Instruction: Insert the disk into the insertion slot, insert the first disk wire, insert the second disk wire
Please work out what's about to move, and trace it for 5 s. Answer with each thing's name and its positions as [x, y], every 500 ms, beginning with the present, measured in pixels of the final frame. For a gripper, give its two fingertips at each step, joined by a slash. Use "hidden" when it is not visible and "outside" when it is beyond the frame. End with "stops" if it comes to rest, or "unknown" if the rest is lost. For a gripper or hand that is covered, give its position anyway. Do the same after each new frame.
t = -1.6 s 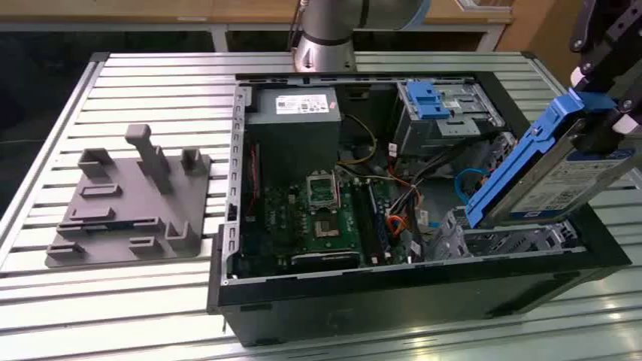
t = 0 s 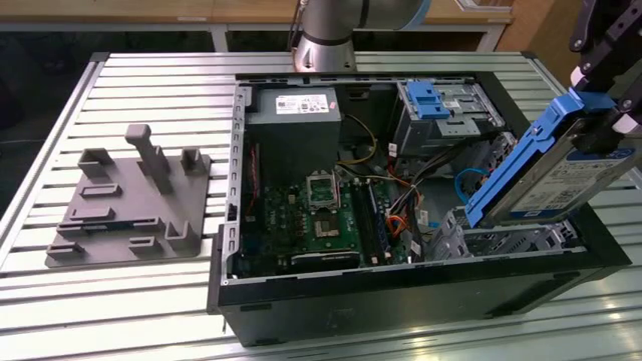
hard disk in blue caddy: [562, 163] [558, 157] [555, 151] [556, 151] [557, 151] [558, 151] [560, 150] stops

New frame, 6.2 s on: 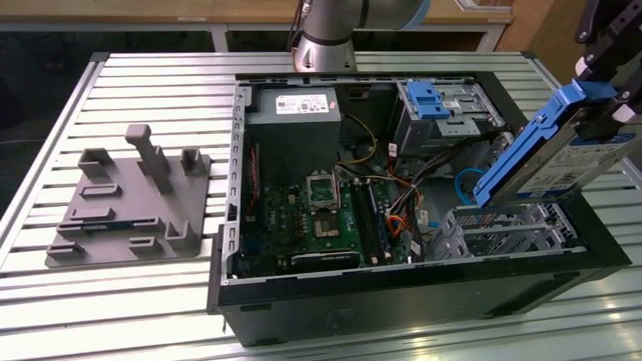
hard disk in blue caddy: [567, 146] [565, 146] [560, 146] [557, 146] [554, 148] [553, 151] [551, 154] [549, 157] [547, 160] stops
gripper: [567, 107]/[585, 131] [563, 106]/[581, 129] [559, 107]/[576, 130] [556, 110]/[573, 133] [553, 111]/[569, 134] [550, 115]/[566, 138] [547, 119]/[563, 141] [545, 122]/[561, 145] [543, 125]/[558, 147] [541, 127]/[556, 150] [539, 129]/[554, 152]

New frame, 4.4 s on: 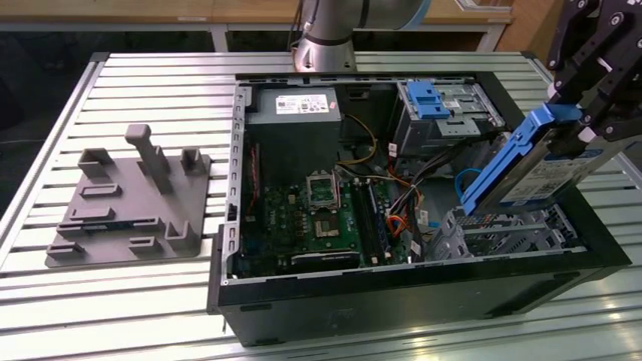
hard disk in blue caddy: [546, 161] [544, 163] [543, 163] [542, 164] [541, 165] [539, 167] [538, 168] [538, 170] [537, 171] stops
gripper: [541, 127]/[556, 150] [539, 129]/[555, 152] [538, 130]/[554, 153] [537, 131]/[552, 154] [536, 133]/[551, 155] [534, 134]/[549, 157] [533, 136]/[548, 158] [532, 138]/[547, 160] [532, 140]/[547, 162] stops

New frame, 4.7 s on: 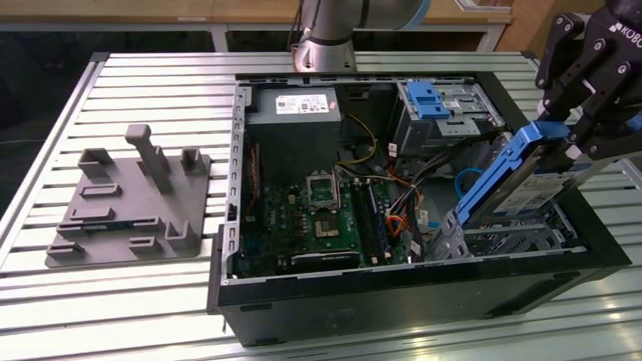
hard disk in blue caddy: [536, 173] [534, 175] [532, 178] [529, 181] [527, 184] [525, 188] [521, 192] [517, 197] [513, 202] [509, 206] [505, 212]
gripper: [531, 143]/[546, 165] [530, 145]/[544, 167] [528, 147]/[542, 170] [526, 150]/[540, 172] [524, 153]/[537, 175] [520, 158]/[534, 180] [516, 164]/[529, 186] [512, 170]/[524, 192] [508, 176]/[520, 198] [504, 182]/[515, 204] [502, 183]/[515, 207]

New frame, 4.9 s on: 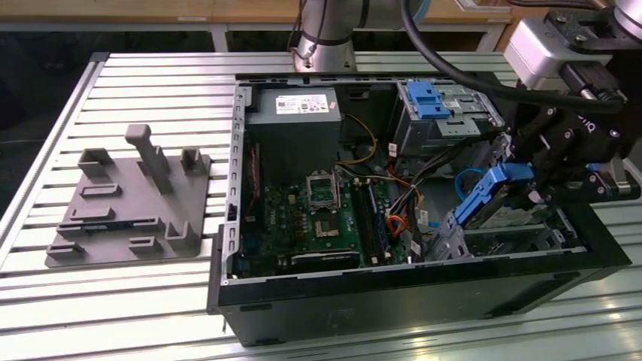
hard disk in blue caddy: [509, 208] [490, 230] [480, 244] stops
gripper: [503, 184]/[514, 206] [501, 178]/[518, 211] [501, 178]/[518, 211] [500, 178]/[518, 211] [500, 178]/[518, 211] [499, 177]/[517, 209] [498, 176]/[516, 207] [500, 180]/[520, 209] [493, 167]/[512, 194] [485, 152]/[502, 176] [482, 148]/[499, 169]

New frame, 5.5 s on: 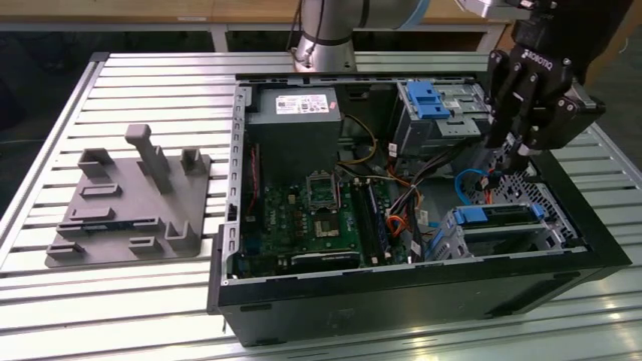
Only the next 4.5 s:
gripper: [490, 150]/[509, 170] [505, 151]/[525, 172] [511, 155]/[531, 174] [507, 157]/[525, 177] [506, 156]/[523, 173] [505, 156]/[523, 172] [504, 157]/[521, 172] [501, 159]/[518, 174] [500, 164]/[514, 178] [502, 166]/[515, 177]

